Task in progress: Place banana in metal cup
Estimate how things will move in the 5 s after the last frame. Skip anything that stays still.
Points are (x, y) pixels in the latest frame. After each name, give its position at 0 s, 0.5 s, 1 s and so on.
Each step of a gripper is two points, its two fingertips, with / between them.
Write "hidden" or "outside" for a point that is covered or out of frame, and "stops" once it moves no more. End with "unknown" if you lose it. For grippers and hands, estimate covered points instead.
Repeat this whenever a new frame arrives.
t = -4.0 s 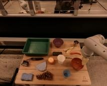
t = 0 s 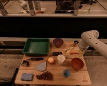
robot's right gripper: (79, 56)/(77, 46) (78, 55)/(76, 44) (77, 53)/(75, 43) (75, 51)/(73, 41) (72, 51)/(69, 42) (71, 52)/(67, 43) (70, 51)/(67, 42) (70, 51)/(67, 43) (72, 52)/(69, 43) (73, 53)/(70, 44) (71, 51)/(68, 43)

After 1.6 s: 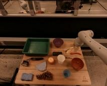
robot's right gripper: (74, 51)/(72, 41) (72, 52)/(68, 42) (71, 51)/(67, 43) (70, 51)/(67, 43) (70, 51)/(67, 43) (72, 52)/(69, 43) (73, 53)/(71, 44) (71, 51)/(67, 42) (70, 50)/(67, 41) (70, 50)/(67, 42) (69, 49)/(67, 43)

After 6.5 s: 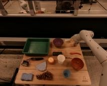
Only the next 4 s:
peeled banana: (69, 41) (73, 39) (74, 39) (74, 40) (75, 41) (74, 41) (73, 41) (74, 42) (74, 42)
robot's right gripper: (70, 40)/(70, 40) (74, 39)/(74, 38) (76, 39)/(76, 38) (76, 40)/(76, 40) (77, 41)/(77, 40) (76, 41)/(76, 40) (75, 43)/(75, 37) (76, 45)/(76, 36) (77, 44)/(76, 35)

